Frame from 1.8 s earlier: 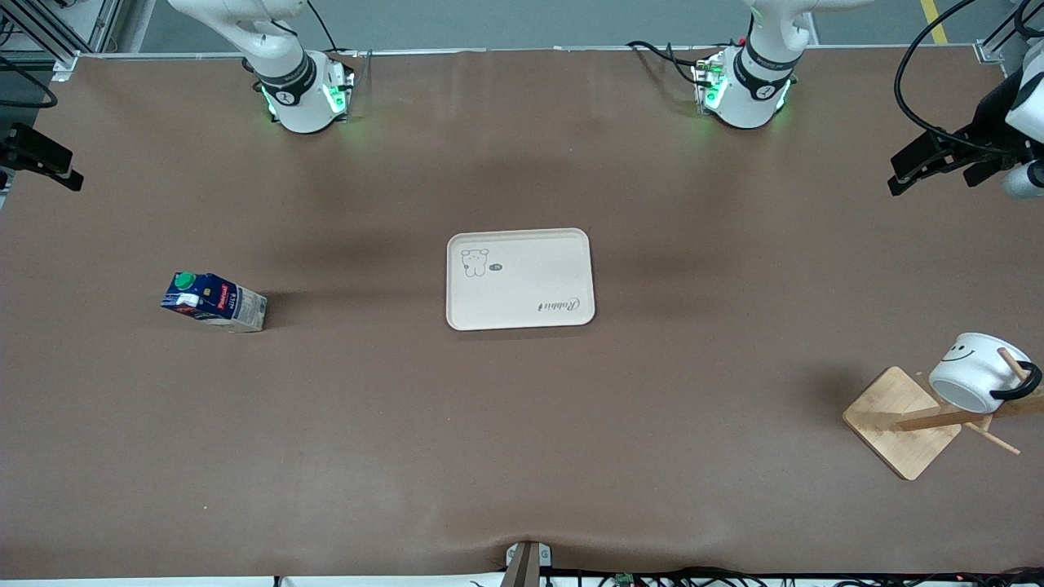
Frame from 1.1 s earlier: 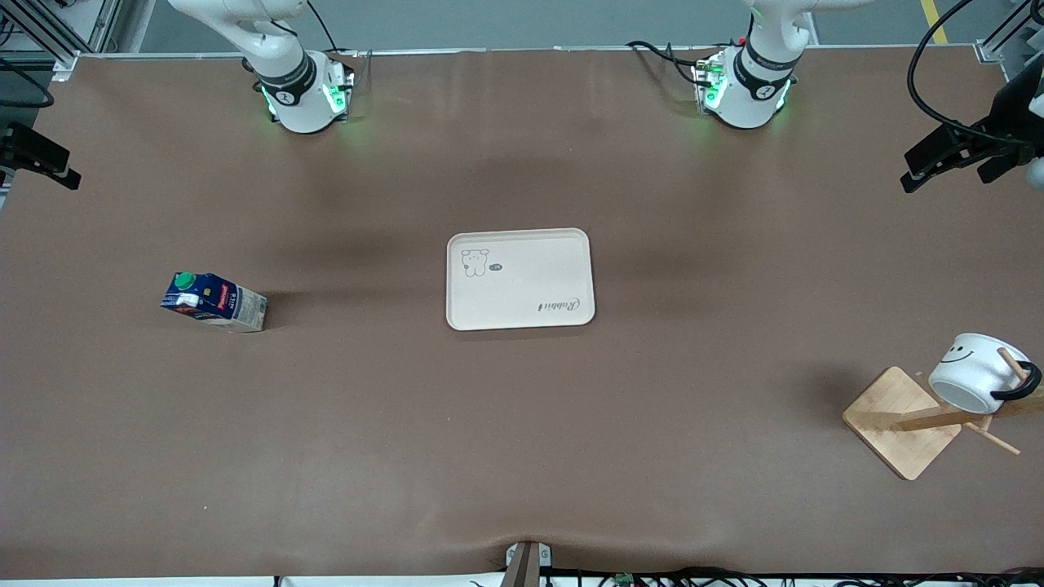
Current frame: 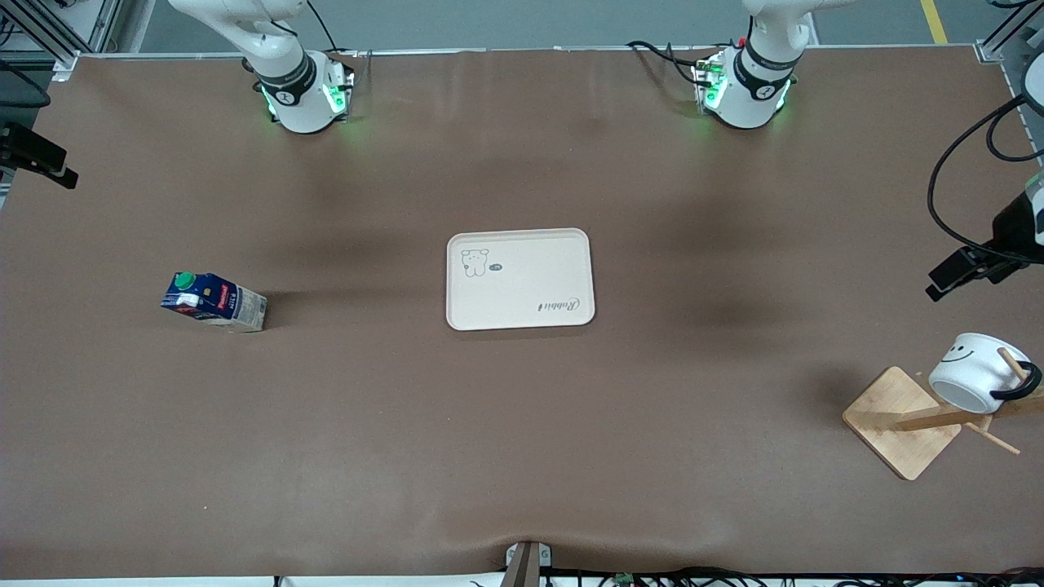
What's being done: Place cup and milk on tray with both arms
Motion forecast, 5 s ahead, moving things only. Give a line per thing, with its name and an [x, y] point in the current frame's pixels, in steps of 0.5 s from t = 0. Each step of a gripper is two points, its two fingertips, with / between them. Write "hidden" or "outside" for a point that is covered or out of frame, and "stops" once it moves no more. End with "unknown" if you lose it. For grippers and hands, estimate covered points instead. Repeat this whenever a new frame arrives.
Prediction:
white smiley mug: [980, 372] [980, 372] [980, 372] [980, 372] [981, 373] [982, 379] [974, 376] [956, 365] [869, 356] [756, 335] [683, 326]
robot's left gripper: [938, 295]/[992, 278] [963, 314]/[1020, 301] [959, 317]/[1009, 311] [962, 326]/[1012, 325] [962, 342]/[1002, 340] [958, 350]/[969, 350] [954, 358]/[960, 359] [935, 341]/[940, 342] [845, 332]/[850, 332] [734, 312]/[738, 312] [657, 304]/[662, 304]

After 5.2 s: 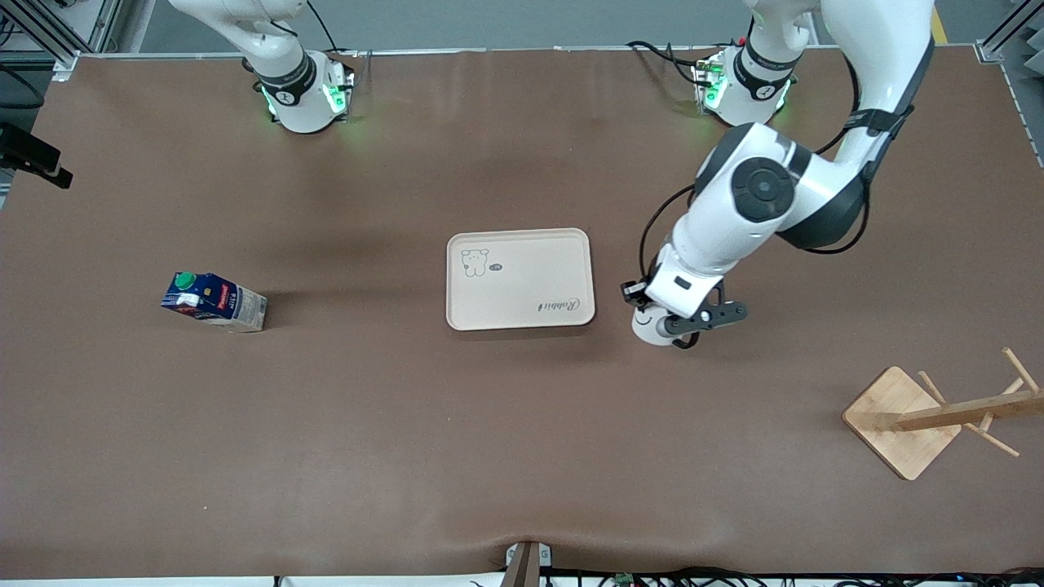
white smiley mug: [659, 323] [621, 313] [573, 297] hidden hidden hidden [564, 246] stops
blue milk carton: [215, 302] [215, 302] [215, 302] [215, 302] [215, 302] [215, 302] [215, 302] [220, 301] [304, 284] [387, 268] [466, 254]
robot's left gripper: [641, 303]/[646, 302] [601, 295]/[605, 293] [554, 279]/[558, 278] [547, 262]/[550, 260] [542, 246]/[547, 244] [535, 266]/[563, 253] [625, 291]/[675, 273] [779, 249]/[843, 238] [843, 236]/[917, 221] [923, 208]/[1003, 196] [929, 202]/[1003, 190]
robot's right gripper: outside/[67, 182] outside/[67, 182] outside/[66, 185] [20, 203]/[86, 206] [49, 235]/[111, 236] [127, 290]/[178, 291] [159, 286]/[205, 287] [176, 287]/[206, 287] [200, 278]/[230, 277] [316, 254]/[346, 251] [447, 235]/[475, 229]

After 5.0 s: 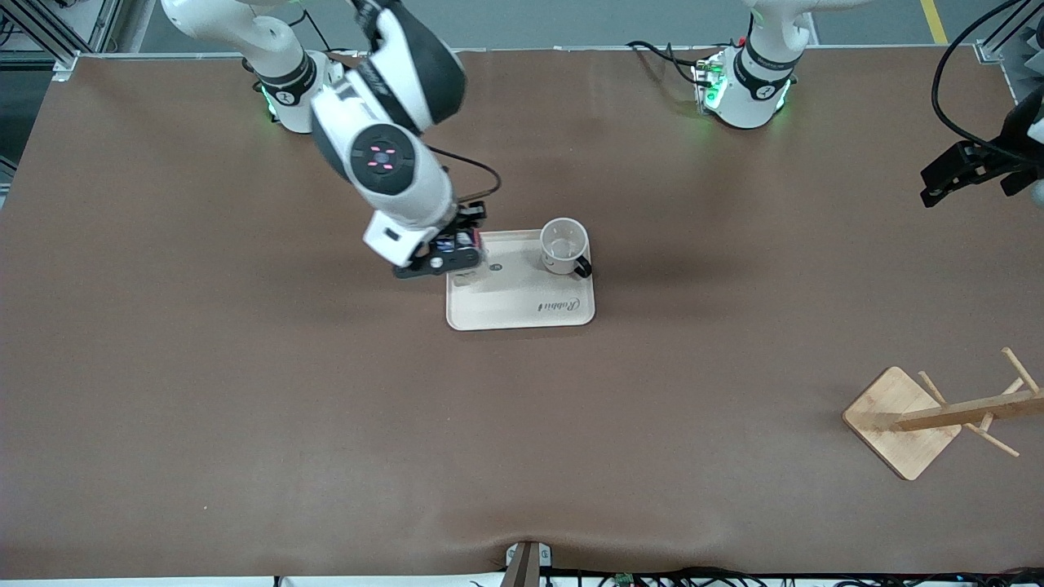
blue milk carton: [463, 253] [487, 263] stops
robot's left gripper: [928, 201]/[1003, 189] [916, 205]/[990, 196] [914, 205]/[988, 196] [902, 208]/[975, 201] [894, 210]/[967, 203] [894, 210]/[968, 203] [899, 210]/[973, 202] [901, 208]/[974, 199] [879, 199]/[952, 191] [856, 197]/[928, 191] [862, 199]/[934, 192]
robot's right gripper: [439, 234]/[468, 229] [462, 248]/[490, 242] [463, 254]/[490, 249] [451, 257]/[498, 248] [419, 252]/[472, 245] [318, 245]/[382, 243] [130, 242]/[200, 238] [25, 198]/[95, 204] outside/[62, 177] stops

